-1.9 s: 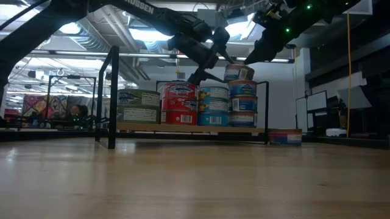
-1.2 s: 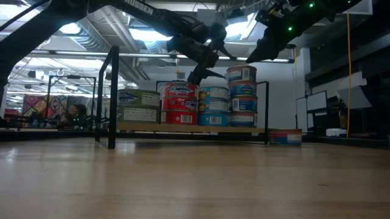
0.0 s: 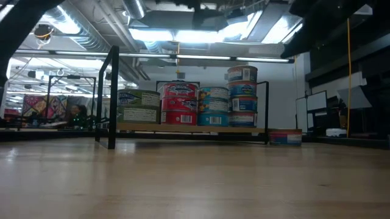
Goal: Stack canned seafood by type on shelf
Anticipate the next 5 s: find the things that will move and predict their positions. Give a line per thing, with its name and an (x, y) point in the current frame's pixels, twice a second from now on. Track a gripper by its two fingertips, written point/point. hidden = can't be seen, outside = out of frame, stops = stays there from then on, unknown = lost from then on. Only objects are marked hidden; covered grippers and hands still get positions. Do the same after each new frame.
robot's left gripper: (226, 15)/outside outside outside (248, 34)/(250, 11) (248, 50)/(250, 27) (219, 58)/(217, 34) (213, 61)/(210, 39) (213, 61)/(210, 39) (206, 64)/(202, 43) (180, 69)/(173, 50) (139, 76)/(128, 67)
robot's right gripper: (285, 52)/(281, 58) (315, 40)/(305, 60) (350, 51)/(334, 76) outside/(372, 102) outside/(379, 133) outside/(382, 150) outside outside outside outside outside

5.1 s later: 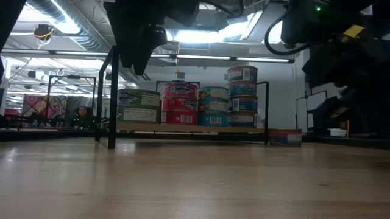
teal can: hidden (378, 150) (320, 141) (271, 121) (236, 86) (219, 76) stops
robot's right gripper: outside (366, 139)/(366, 139) (302, 123)/(302, 123) (263, 107)/(263, 107) (236, 76)/(236, 76) (222, 63)/(222, 63) (220, 64)/(220, 64) (221, 66)/(221, 66) stops

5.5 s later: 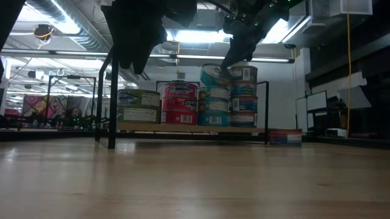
teal can: (216, 75) (215, 78) (214, 81) stops
red and blue can: (285, 137) (285, 137) (285, 137) (285, 137) (285, 137) (285, 137) (285, 137) (285, 137) (287, 137) (293, 132) (295, 129)
robot's left gripper: (137, 75)/(124, 69) (137, 75)/(124, 69) (138, 75)/(126, 69) (172, 74)/(165, 66) (215, 76)/(214, 70) (226, 66)/(227, 57) (227, 58)/(226, 50) stops
robot's right gripper: (222, 67)/(222, 67) (221, 66)/(222, 68) (222, 56)/(223, 58) (256, 28)/(254, 31) (292, 26)/(290, 30) (307, 85)/(304, 87) (303, 117)/(298, 115) (309, 134)/(298, 131) (307, 134)/(297, 132) (325, 134)/(313, 135) (322, 135)/(310, 135)

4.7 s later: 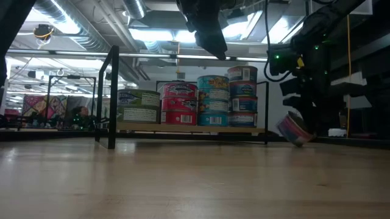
robot's right gripper: (323, 135)/(312, 135) (319, 137)/(308, 137) (344, 145)/(332, 145) (347, 122)/(336, 123) (327, 114)/(318, 113) (317, 114)/(303, 108) (306, 116)/(286, 112) (298, 115)/(279, 112) (299, 114)/(279, 112) (301, 120)/(280, 118) (306, 124)/(285, 123)

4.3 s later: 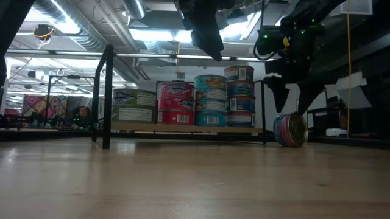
red and blue can: (290, 130) (293, 129) (296, 129) (299, 128) (303, 119) (279, 77) (253, 38) (243, 45) (237, 51) (236, 55) (237, 55)
robot's left gripper: (221, 60)/(222, 50) (222, 59)/(222, 48) (222, 58)/(222, 48) (223, 58)/(223, 47) (229, 52)/(230, 40) (232, 20)/(234, 5) (239, 3)/outside (242, 3)/outside (236, 22)/(244, 13) (235, 39)/(243, 33) (234, 41)/(243, 34)
robot's right gripper: (299, 115)/(278, 113) (303, 124)/(281, 122) (302, 124)/(289, 123) (302, 121)/(293, 123) (305, 111)/(297, 119) (287, 65)/(285, 83) (254, 23)/(252, 39) (246, 33)/(247, 45) (240, 43)/(241, 56) (241, 48)/(243, 60) (242, 49)/(244, 61)

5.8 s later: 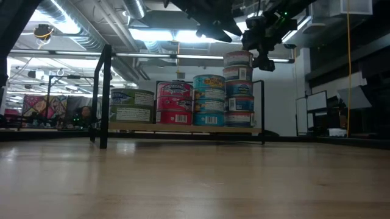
robot's left gripper: (233, 42)/(242, 35) (231, 39)/(240, 33) (201, 17)/(208, 9) outside (127, 26)/(127, 12) (115, 51)/(117, 41) (103, 51)/(104, 42) (104, 63)/(107, 55) (104, 65)/(108, 60) stops
robot's right gripper: (242, 53)/(247, 69) (243, 57)/(249, 72) (256, 43)/(260, 57) (281, 2)/(278, 18) (289, 13)/(286, 29) (292, 52)/(290, 63) (305, 57)/(302, 68) (299, 63)/(296, 74) (299, 67)/(296, 77) stops

